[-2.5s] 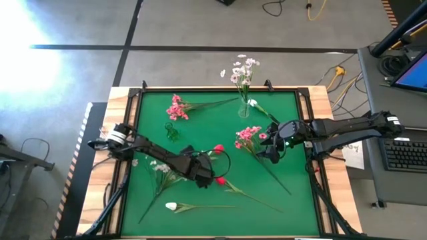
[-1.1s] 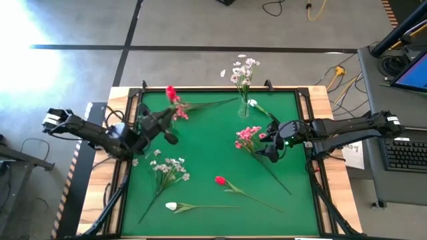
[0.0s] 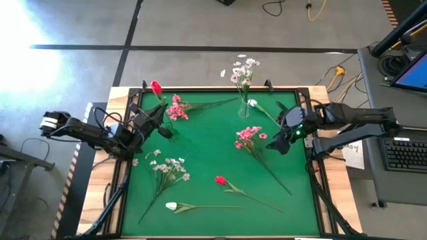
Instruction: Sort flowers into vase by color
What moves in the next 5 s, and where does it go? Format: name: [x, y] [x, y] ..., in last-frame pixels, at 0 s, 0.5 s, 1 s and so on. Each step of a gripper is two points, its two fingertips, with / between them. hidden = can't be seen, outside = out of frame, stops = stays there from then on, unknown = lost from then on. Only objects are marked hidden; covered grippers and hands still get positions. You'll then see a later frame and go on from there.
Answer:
red tulip: [161, 102] [164, 103] [166, 99] [168, 95] [166, 95] [163, 96] [164, 98] [167, 106] [173, 113] stops
robot's left gripper: [166, 102]/[166, 102] [167, 103]/[167, 103] [165, 100]/[165, 100] [171, 97]/[171, 97] [168, 102]/[168, 102] [166, 99]/[166, 99] [168, 102]/[168, 102] [166, 103]/[171, 106] [159, 106]/[167, 111] [159, 119]/[167, 125] [165, 135]/[172, 144]
robot's right gripper: [266, 147]/[273, 139] [272, 143]/[280, 133] [274, 145]/[282, 133] [274, 146]/[282, 133] [274, 146]/[282, 133] [273, 146]/[280, 133] [273, 146]/[280, 133] [272, 146]/[279, 133] [272, 145]/[280, 134] [271, 146]/[280, 135] [266, 162]/[273, 149]

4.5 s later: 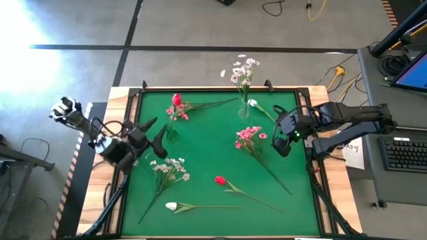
robot's left gripper: [159, 119]/[167, 125] [165, 135]/[172, 144] [177, 155]/[183, 165] [196, 204]/[193, 216] [191, 197]/[190, 207] [183, 195]/[182, 205] [181, 194]/[182, 204] [172, 197]/[174, 206] [156, 195]/[159, 203] [151, 197]/[157, 203] [151, 195]/[157, 200]
robot's right gripper: [271, 146]/[280, 135] [266, 162]/[273, 149] [262, 178]/[269, 164] [248, 191]/[252, 175] [247, 205]/[252, 189] [242, 204]/[245, 187] [240, 199]/[243, 183] [245, 195]/[246, 181] [242, 179]/[242, 165] [250, 174]/[251, 159] [253, 173]/[254, 159]

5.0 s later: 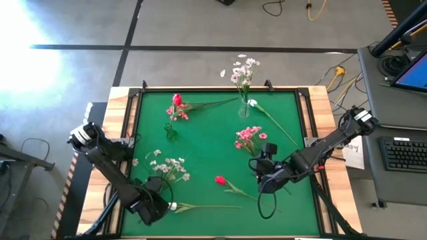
white flower bunch: [163, 179] [168, 180] [189, 175] [211, 167] [234, 158] [242, 151] [246, 144] [264, 106] [273, 85] [269, 82] [264, 82]
robot's left gripper: [151, 195]/[157, 200] [154, 198]/[154, 198] [174, 194]/[174, 194] [207, 186]/[207, 186] [221, 167]/[221, 167] [221, 161]/[221, 161] [220, 155]/[222, 161] [209, 146]/[212, 157] [203, 139]/[207, 150] stops
robot's right gripper: [253, 173]/[254, 159] [252, 174]/[253, 160] [255, 180]/[255, 165] [241, 183]/[242, 168] [229, 177]/[229, 161] [219, 163]/[221, 152] [221, 155]/[221, 154] [249, 109]/[249, 109] [260, 88]/[260, 88] [255, 86]/[255, 86] [253, 88]/[253, 88]

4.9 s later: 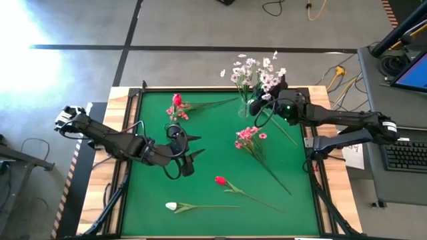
white flower bunch: [264, 82] [264, 82] [264, 82] [264, 81] [252, 83] [253, 87] stops
robot's left gripper: [201, 138]/[205, 148] [201, 137]/[204, 147] [200, 137]/[204, 147] [200, 137]/[204, 148] [199, 138]/[203, 148] [197, 138]/[201, 148] [195, 151]/[197, 161] [194, 159]/[195, 168] [192, 168]/[192, 178] [187, 173]/[188, 183] [180, 181]/[180, 191]
robot's right gripper: [253, 88]/[253, 87] [253, 88]/[253, 88] [253, 88]/[253, 88] [252, 88]/[254, 87] [249, 91]/[255, 87] [253, 93]/[264, 87] [257, 98]/[267, 91] [265, 105]/[272, 99] [276, 118]/[284, 114] [275, 135]/[283, 130] [280, 147]/[288, 142]

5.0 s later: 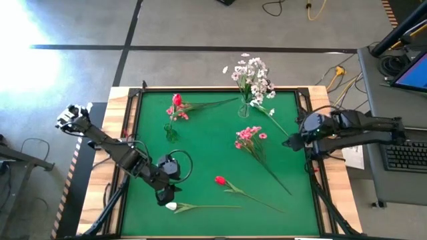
pink flower bunch: [256, 150] [256, 150] [256, 150] [256, 150] [256, 150] [255, 151] [248, 153] [236, 151] [224, 152] [218, 151] [216, 150]
robot's left gripper: [180, 181]/[180, 191] [172, 192]/[172, 201] [172, 193]/[172, 203] [174, 194]/[174, 203] [175, 192]/[176, 202] [188, 194]/[187, 205] [198, 192]/[196, 204] [206, 190]/[203, 202] [214, 169]/[213, 180] [228, 158]/[228, 170] [231, 159]/[232, 165]
robot's right gripper: [280, 147]/[288, 142] [272, 171]/[278, 160] [256, 187]/[259, 173] [262, 172]/[270, 160] [262, 168]/[271, 158] [262, 167]/[266, 162] [261, 166]/[262, 165] [247, 165]/[247, 164] [228, 167]/[228, 166] [224, 165]/[224, 165] [224, 167]/[224, 166]

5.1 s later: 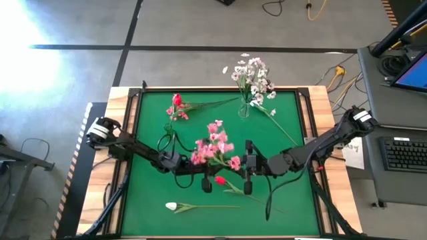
pink flower bunch: [216, 150] [211, 149] [189, 126] [167, 104] [159, 97] [158, 96] [159, 97] [160, 99] [165, 106] [168, 109] [172, 113]
robot's left gripper: [231, 161]/[231, 163] [226, 159]/[226, 159] [190, 130]/[190, 130] [167, 109]/[167, 110] [163, 107]/[163, 107] [162, 104]/[162, 104] [164, 106]/[164, 106] [164, 106]/[165, 107] [163, 106]/[168, 109] [163, 107]/[171, 112] [164, 113]/[173, 120]
robot's right gripper: [224, 167]/[224, 165] [227, 168]/[228, 158] [229, 168]/[230, 155] stops

